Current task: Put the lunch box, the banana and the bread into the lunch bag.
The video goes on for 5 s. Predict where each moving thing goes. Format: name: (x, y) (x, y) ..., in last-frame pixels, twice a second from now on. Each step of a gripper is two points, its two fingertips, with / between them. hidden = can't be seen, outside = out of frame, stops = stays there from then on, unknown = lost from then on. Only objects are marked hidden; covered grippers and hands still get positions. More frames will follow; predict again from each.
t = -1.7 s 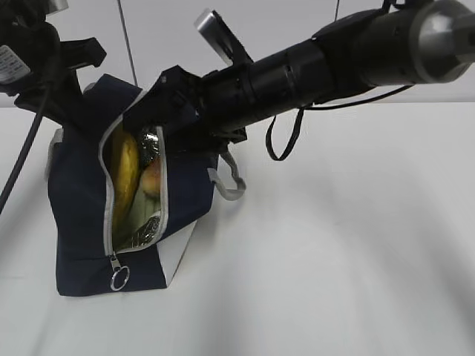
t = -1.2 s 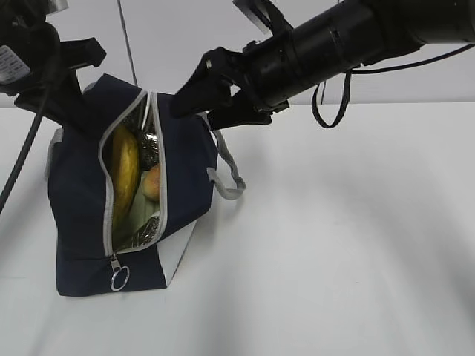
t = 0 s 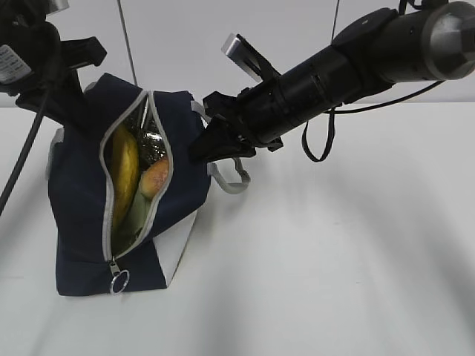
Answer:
navy lunch bag: (127, 188) (170, 174) (214, 160) (241, 150) (251, 154) (252, 156) (254, 159) stops
yellow banana: (125, 178) (167, 166) (209, 154) (234, 151) (243, 149) (247, 150) (251, 150) (255, 151) stops
golden bread roll: (156, 178) (190, 169) (225, 159) (246, 150) (258, 148) hidden hidden hidden hidden hidden hidden
pale green lunch box: (135, 213) (176, 207) (217, 202) (241, 192) hidden hidden hidden hidden hidden hidden hidden
robot's left gripper: (90, 127)/(90, 127) (125, 121)/(125, 121) (177, 103)/(177, 103) (208, 92)/(208, 92) (216, 101)/(216, 101) (212, 103)/(221, 99) (187, 82)/(218, 69) (164, 59)/(197, 49) (141, 85)/(175, 79) (105, 111)/(138, 110) (97, 121)/(129, 123)
robot's right gripper: (192, 152)/(196, 153) (202, 123)/(202, 123) (255, 107)/(256, 108) (282, 97)/(282, 97) (289, 94)/(289, 94) (282, 105)/(293, 106) (271, 96)/(305, 103) (302, 63)/(341, 72) (328, 142)/(364, 136) (318, 254)/(343, 226) (314, 250)/(339, 221)

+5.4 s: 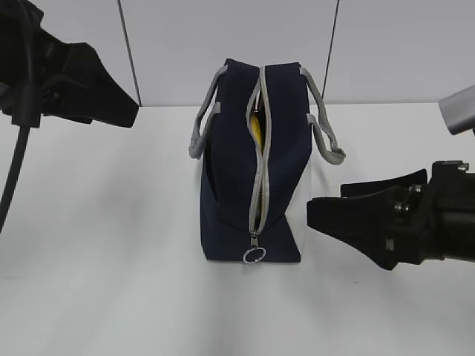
robot's left gripper: (99, 113)/(131, 115) (100, 108)/(132, 110) (99, 112)/(130, 114) (95, 115)/(125, 119) stops
robot's right gripper: (310, 211)/(338, 197) (304, 255)/(327, 226) (282, 318)/(296, 281) (269, 298)/(279, 276) (262, 297)/(272, 277) (258, 287)/(268, 266) (256, 275)/(265, 254) (251, 269)/(260, 248) (253, 269)/(263, 249) (243, 281)/(252, 261) (245, 276)/(251, 263)

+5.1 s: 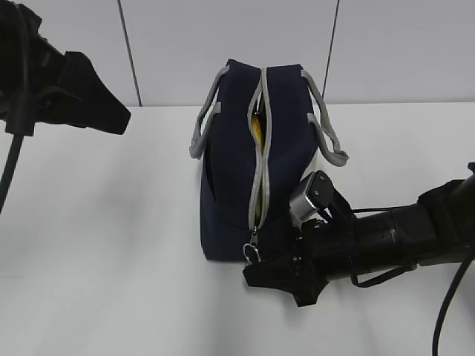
navy lunch bag: (257, 162) (255, 162) (256, 162) (256, 162) (256, 162) (256, 162) (257, 158) (255, 153) (253, 152) (252, 146) (251, 145)
robot's left gripper: (94, 117)/(123, 122) (94, 117)/(123, 122) (94, 118)/(123, 122) (93, 118)/(123, 123) (93, 118)/(123, 123) (93, 118)/(122, 123) (93, 117)/(122, 122) (94, 117)/(122, 122) (94, 117)/(122, 122) (94, 117)/(122, 122) (113, 102)/(139, 108)
robot's right gripper: (246, 276)/(252, 263) (247, 265)/(252, 256) (249, 260)/(249, 260) (258, 264)/(258, 264) (262, 256)/(262, 256) (264, 236)/(264, 236) (261, 197)/(261, 197) (252, 163)/(252, 163) (251, 119)/(251, 119) (256, 81)/(256, 81) (255, 73)/(255, 73)

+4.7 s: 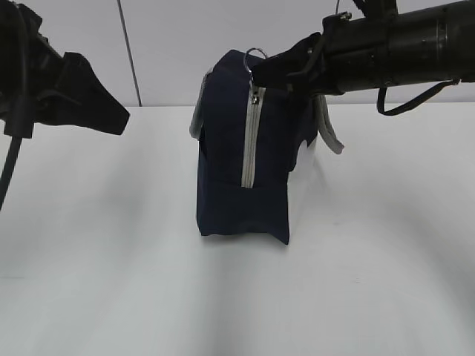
navy lunch bag: (252, 144) (251, 145) (251, 147) (251, 148) (251, 148) (251, 148) (252, 148) (252, 149) (252, 151) (251, 155) (251, 159)
robot's left gripper: (95, 117)/(122, 122) (141, 92)/(166, 96) (178, 117)/(201, 119) (192, 117)/(214, 120) (196, 124)/(217, 127) (210, 132)/(228, 133) (224, 136)/(224, 136) (224, 138)/(224, 138) (225, 141)/(225, 141) (225, 152)/(225, 152) (223, 162)/(223, 162)
robot's right gripper: (258, 74)/(258, 74) (254, 77)/(254, 77) (253, 83)/(253, 83) (252, 84)/(252, 84) (252, 84)/(252, 84) (252, 84)/(252, 84) (252, 84)/(252, 84) (246, 70)/(246, 70) (247, 57)/(247, 57) (243, 64)/(243, 64) (254, 61)/(254, 61)

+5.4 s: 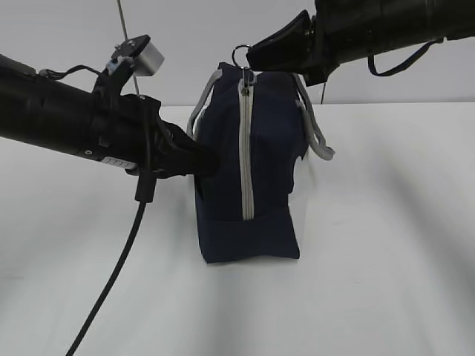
navy lunch bag: (251, 163) (251, 165) (252, 167) (252, 169) stops
robot's left gripper: (221, 167)/(222, 167) (222, 172)/(222, 172) (225, 180)/(225, 180) (222, 200)/(222, 200) (225, 198)/(227, 198) (166, 134)/(187, 123) (168, 92)/(190, 71) (185, 88)/(205, 68) (206, 90)/(227, 71) (211, 91)/(225, 78) (219, 85)/(221, 84)
robot's right gripper: (254, 56)/(254, 56) (257, 47)/(257, 47) (260, 39)/(260, 39) (254, 36)/(254, 36) (251, 43)/(251, 43) (250, 48)/(250, 48) (253, 56)/(253, 56) (254, 42)/(254, 42) (257, 51)/(257, 51) (260, 51)/(260, 51) (270, 47)/(270, 47)

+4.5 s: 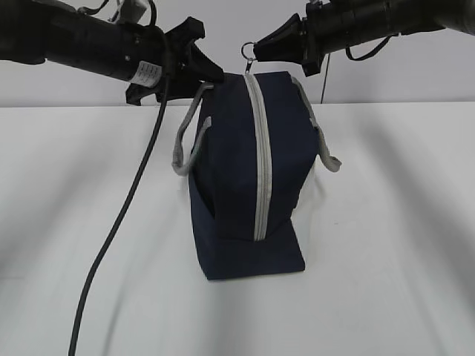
robot's left gripper: (211, 90)/(225, 78) (219, 85)/(221, 84) (222, 88)/(223, 87) (224, 89)/(225, 88) (224, 90)/(225, 89) (226, 88)/(227, 87) (197, 91)/(215, 75) (139, 81)/(166, 69) (71, 99)/(107, 91) (16, 102)/(57, 99) outside/(27, 98)
robot's right gripper: (260, 51)/(260, 51) (270, 47)/(270, 47) (268, 63)/(268, 63) (264, 69)/(264, 69) (262, 74)/(262, 74) (263, 84)/(263, 84) (290, 65)/(301, 67) (309, 84)/(327, 100) (333, 69)/(364, 81) (361, 81)/(402, 89) (436, 130)/outside

